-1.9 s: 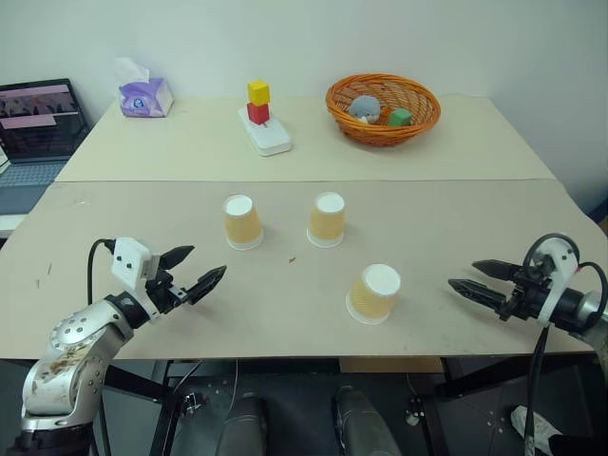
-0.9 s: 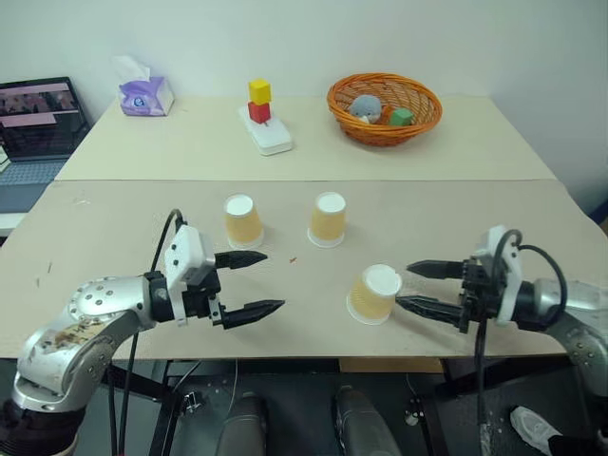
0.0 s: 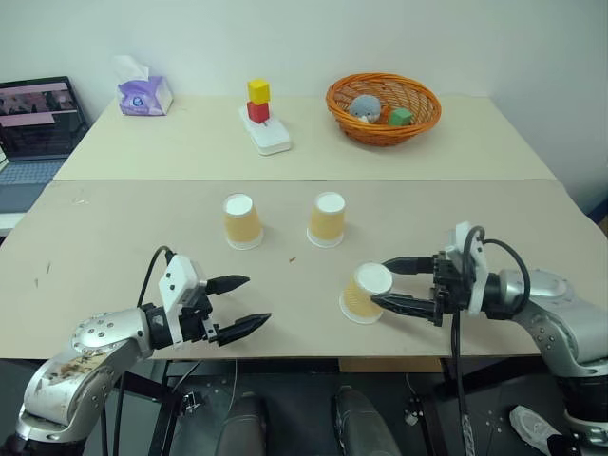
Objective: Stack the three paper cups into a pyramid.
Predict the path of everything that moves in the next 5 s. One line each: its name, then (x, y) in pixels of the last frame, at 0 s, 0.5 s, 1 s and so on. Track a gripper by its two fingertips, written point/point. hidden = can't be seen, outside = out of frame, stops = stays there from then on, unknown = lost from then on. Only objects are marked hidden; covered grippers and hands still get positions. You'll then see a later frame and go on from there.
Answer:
yellow paper cup: (366, 294) (365, 293) (348, 255) (300, 268) (286, 265) (273, 262) (266, 262) stops
left gripper: (250, 278)/(272, 314) (243, 278)/(266, 312) (234, 277)/(258, 308) (222, 286)/(248, 313) (222, 286)/(248, 313) (222, 286)/(249, 314) (225, 284)/(252, 312) (229, 280)/(256, 309) (233, 277)/(257, 307) (230, 279)/(256, 308) (226, 260)/(256, 289)
right gripper: (380, 265)/(370, 298) (370, 261)/(360, 291) (358, 221)/(347, 252) (303, 232)/(298, 264) (286, 229)/(281, 260) (269, 227)/(263, 256) (284, 221)/(275, 250) (333, 213)/(317, 238) (366, 213)/(347, 235) (348, 198)/(330, 221) (335, 196)/(319, 218)

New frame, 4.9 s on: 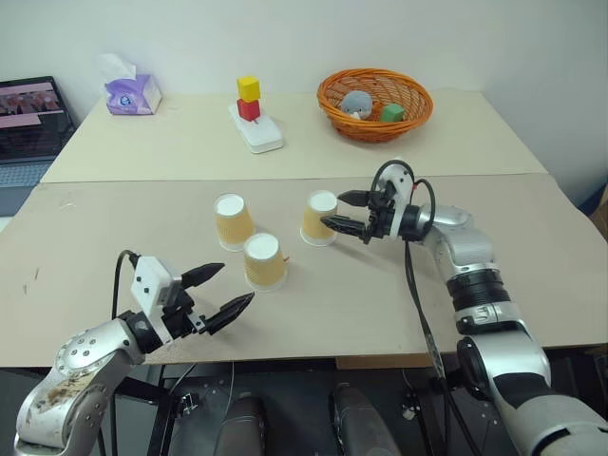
yellow paper cup: (324, 219) (324, 219) (326, 231) (327, 242) (319, 254) (315, 254) (313, 259) (311, 266) (312, 270) stops
left gripper: (225, 264)/(255, 293) (230, 242)/(262, 273) (222, 249)/(254, 278) (214, 256)/(246, 284) (207, 262)/(239, 289) (206, 258)/(239, 284) (205, 255)/(238, 280) (203, 254)/(237, 279) (184, 244)/(220, 263) (161, 232)/(198, 244) (152, 220)/(190, 229)
right gripper: (336, 197)/(320, 219) (332, 193)/(313, 216) (334, 205)/(319, 229) (336, 217)/(325, 241) (328, 229)/(321, 255) (323, 231)/(316, 256) (319, 237)/(312, 260) (318, 245)/(311, 276) (340, 231)/(332, 261) (367, 213)/(360, 239) (375, 201)/(370, 227)

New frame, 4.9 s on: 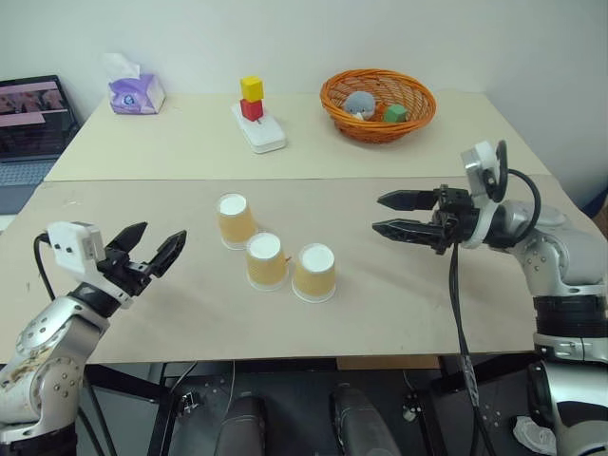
yellow paper cup: (237, 222) (237, 222) (237, 222) (237, 222) (237, 222) (236, 221) (236, 189) (249, 158) (293, 202) (298, 218) (298, 217)
left gripper: (147, 222)/(186, 230) (170, 212)/(206, 224) (189, 208)/(222, 222) (206, 207)/(236, 223) (215, 204)/(244, 221) (221, 201)/(246, 215) (221, 166)/(244, 181) (231, 130)/(254, 151) (283, 171)/(299, 200) (291, 188)/(306, 216) (290, 185)/(306, 214)
right gripper: (377, 199)/(371, 225) (367, 206)/(363, 236) (362, 210)/(358, 241) stops

